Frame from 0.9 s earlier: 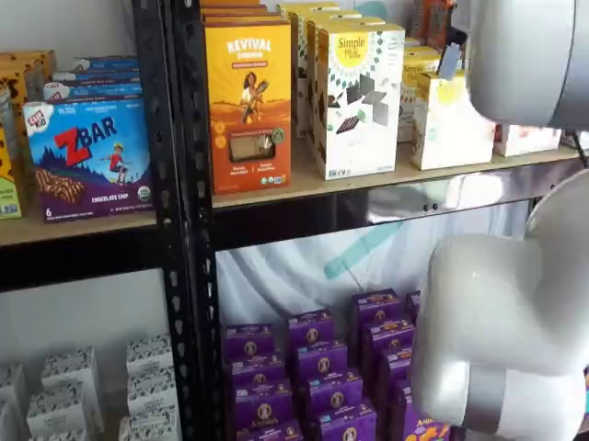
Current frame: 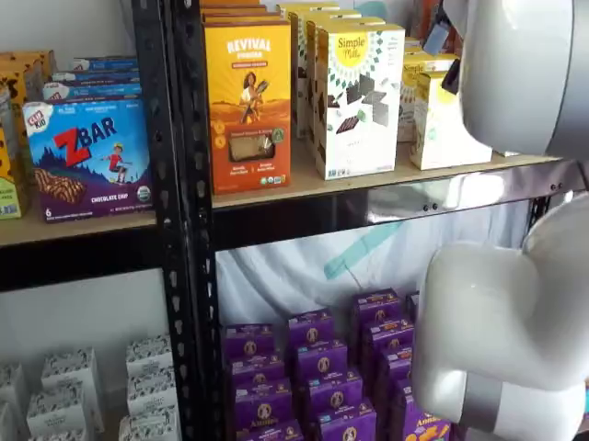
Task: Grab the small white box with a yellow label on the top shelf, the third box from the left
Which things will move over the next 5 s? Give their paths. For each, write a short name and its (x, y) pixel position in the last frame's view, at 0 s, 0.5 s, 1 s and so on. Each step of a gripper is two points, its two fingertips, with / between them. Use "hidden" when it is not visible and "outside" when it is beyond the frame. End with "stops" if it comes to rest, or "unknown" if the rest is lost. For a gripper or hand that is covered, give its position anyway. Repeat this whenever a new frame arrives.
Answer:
robot gripper: (448, 90)/(431, 52) (454, 94)/(435, 55) (461, 103)/(439, 69) (468, 112)/(442, 82) (467, 114)/(441, 87) (463, 115)/(438, 88) (462, 116)/(437, 89) (461, 115)/(439, 91) (458, 115)/(441, 95) (456, 114)/(443, 99) (460, 117)/(448, 103)

